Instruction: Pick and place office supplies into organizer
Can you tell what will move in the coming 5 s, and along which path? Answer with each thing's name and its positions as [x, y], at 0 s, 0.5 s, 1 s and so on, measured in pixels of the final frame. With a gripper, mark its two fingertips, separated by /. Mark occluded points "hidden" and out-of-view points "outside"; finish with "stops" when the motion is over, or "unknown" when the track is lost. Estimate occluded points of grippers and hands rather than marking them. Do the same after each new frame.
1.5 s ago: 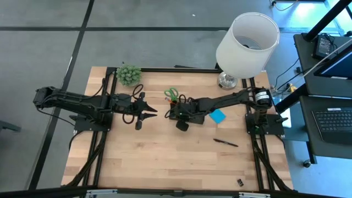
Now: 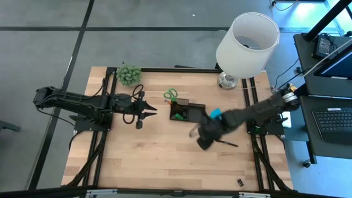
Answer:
robot's right gripper: [206, 142]/[211, 138] [228, 180]/[235, 178] [235, 188]/[242, 185] [238, 185]/[244, 182] [239, 186]/[242, 184] [239, 184]/[241, 183] [241, 182]/[241, 182] [224, 154]/[224, 154] [194, 119]/[194, 119] [183, 113]/[183, 113] [182, 116]/[182, 116]

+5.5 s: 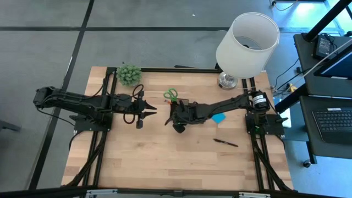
robot's left gripper: [157, 109]/[157, 113] [157, 110]/[157, 113] [156, 110]/[156, 113] [156, 110]/[156, 113] [156, 107]/[157, 110] [156, 105]/[157, 107] [156, 105]/[157, 108] [167, 119]/[168, 122] [170, 122]/[170, 125] stops
robot's right gripper: [181, 118]/[184, 115] [188, 120]/[191, 116] [214, 132]/[216, 129] [236, 152]/[238, 149] [237, 149]/[238, 145] [238, 148]/[238, 145] [237, 147]/[237, 146] [236, 146]/[237, 145] [235, 145]/[235, 142] [234, 145]/[234, 142] [239, 147]/[239, 144]

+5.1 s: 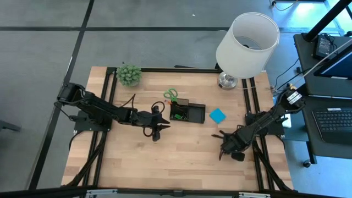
black pen: [223, 139] [223, 139] [223, 139] [223, 139] [223, 139] [222, 139] [221, 140] [211, 141] [204, 141] stops
robot's left gripper: [170, 124]/[171, 126] [170, 124]/[171, 126] [170, 124]/[171, 126] [170, 124]/[171, 126] [170, 124]/[171, 126] [170, 123]/[171, 126] [172, 124]/[172, 126] [185, 133]/[184, 136] [186, 134]/[185, 137] [185, 134]/[184, 138] [192, 136]/[191, 141]
robot's right gripper: [240, 147]/[240, 144] [240, 144]/[240, 141] [239, 144]/[239, 140] [239, 145]/[240, 138] [234, 146]/[234, 141] [230, 144]/[230, 141] [229, 142]/[229, 141] [222, 142]/[222, 141] [212, 145]/[212, 145] stops

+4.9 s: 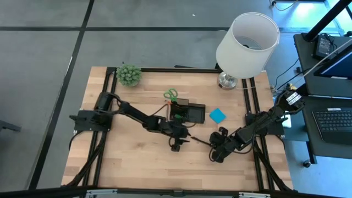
black pen: [202, 142] [202, 142] [202, 142] [202, 142] [202, 141] [195, 129] [184, 111] [175, 102] hidden hidden hidden
robot's left gripper: [191, 136]/[190, 141] [194, 137]/[194, 142] [194, 137]/[193, 141] [194, 138]/[194, 140] [194, 138]/[194, 140] [192, 132]/[192, 133] [178, 105]/[178, 106] [167, 95]/[166, 97] [171, 95]/[170, 96] [175, 99]/[173, 100] [177, 99]/[174, 101]
robot's right gripper: [212, 145]/[212, 144] [212, 145]/[212, 144] [212, 145]/[212, 144] [211, 145]/[211, 144] [210, 149]/[211, 143] [217, 133]/[221, 124] [216, 132]/[220, 124] [214, 129]/[219, 121] [213, 126]/[218, 118] stops

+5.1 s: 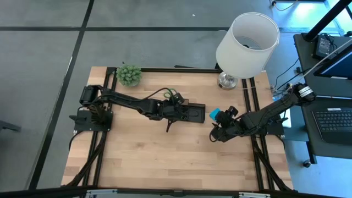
blue sticky note pad: [217, 115] [217, 115] [217, 115] [217, 115] [216, 116] [215, 121] [215, 132] [202, 136] [189, 140] [184, 142] [184, 142]
robot's left gripper: [177, 99]/[174, 101] [176, 96]/[174, 100] [171, 102]/[171, 107] [167, 101]/[168, 106] [167, 102]/[168, 106] [167, 102]/[168, 106] [167, 102]/[168, 106] [168, 107]/[169, 112] [174, 125]/[173, 129] [180, 137]/[180, 142] [181, 139]/[181, 143]
robot's right gripper: [212, 124]/[218, 116] [213, 125]/[220, 119] [211, 121]/[219, 117] [213, 116]/[221, 113] [213, 119]/[221, 116] [210, 124]/[218, 121] [210, 137]/[218, 133] [201, 143]/[209, 139] [187, 146]/[194, 141] [184, 145]/[191, 139] [184, 144]/[191, 139]

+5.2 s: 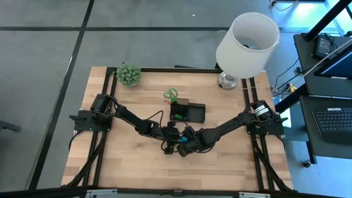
blue sticky note pad: [184, 142] [183, 141] [188, 141] [188, 143] [188, 145] [188, 147] [188, 148] [187, 149] [188, 148] [187, 130] [191, 115]
robot's left gripper: [181, 139]/[181, 143] [180, 139]/[180, 143] [179, 141]/[179, 144] [178, 145]/[178, 149] [178, 147]/[178, 149] [179, 147]/[179, 149] [179, 147]/[179, 149] [179, 147]/[179, 148] [168, 151]/[167, 152] [160, 143]/[159, 144] [148, 122]/[147, 123]
robot's right gripper: [184, 144]/[191, 139] [186, 141]/[193, 134] [195, 141]/[198, 131] [199, 156]/[200, 146] [197, 152]/[196, 143] [192, 150]/[191, 140] [191, 150]/[191, 145] [192, 150]/[192, 148] [192, 149]/[192, 149] [192, 132]/[192, 131] [197, 115]/[197, 115]

